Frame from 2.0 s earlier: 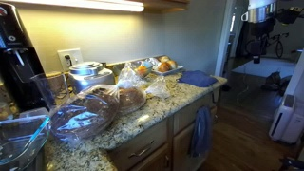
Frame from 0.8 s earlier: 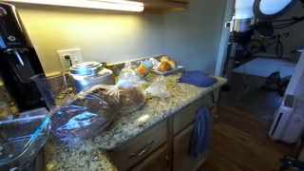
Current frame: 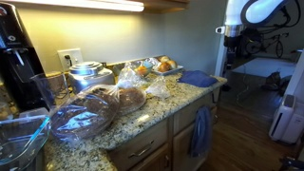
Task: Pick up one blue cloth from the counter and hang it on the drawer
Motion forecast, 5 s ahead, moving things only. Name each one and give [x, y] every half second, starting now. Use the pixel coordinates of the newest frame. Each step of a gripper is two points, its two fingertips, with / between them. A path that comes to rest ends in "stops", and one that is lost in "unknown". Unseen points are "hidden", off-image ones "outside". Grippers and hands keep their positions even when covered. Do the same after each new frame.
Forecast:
blue cloth: [198, 79] [198, 79] [198, 79] [198, 79] [198, 79] [198, 79] [198, 79] [197, 79] [197, 78] [197, 75] [202, 74]
gripper: [228, 62]/[228, 69] [216, 63]/[217, 70] [202, 67]/[206, 73] [200, 69]/[204, 75] [194, 71]/[198, 77] [188, 75]/[193, 80] [185, 77]/[189, 82] [185, 77]/[187, 80] [187, 74]/[187, 74] [189, 67]/[189, 68] [196, 64]/[196, 65]

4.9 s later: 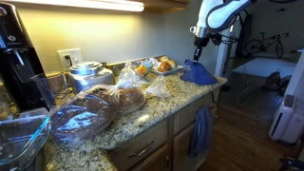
blue cloth: [201, 74] [211, 79] [215, 81] [217, 84] [229, 93] [238, 100] [235, 103] [234, 104] [237, 108] [233, 109] [229, 110]
gripper: [195, 64]/[195, 65] [207, 67]/[207, 68] [210, 70]/[210, 70] [212, 72]/[211, 73] [225, 80]/[225, 80] [234, 88]/[233, 88] [231, 94]/[231, 94] [231, 94]/[230, 95] [233, 98]/[233, 98] [231, 101]/[231, 101] [226, 101]/[226, 101]

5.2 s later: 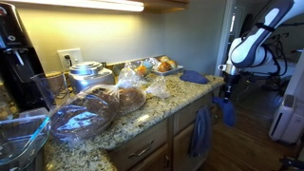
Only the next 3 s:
blue cloth: [227, 111] [228, 112] [227, 115] [221, 117] [214, 119] stops
gripper: [225, 102]/[225, 102] [226, 104]/[226, 104] [224, 106]/[224, 106] [225, 108]/[225, 108] [225, 106]/[224, 108] [227, 101]/[226, 106] [233, 93]/[232, 98]

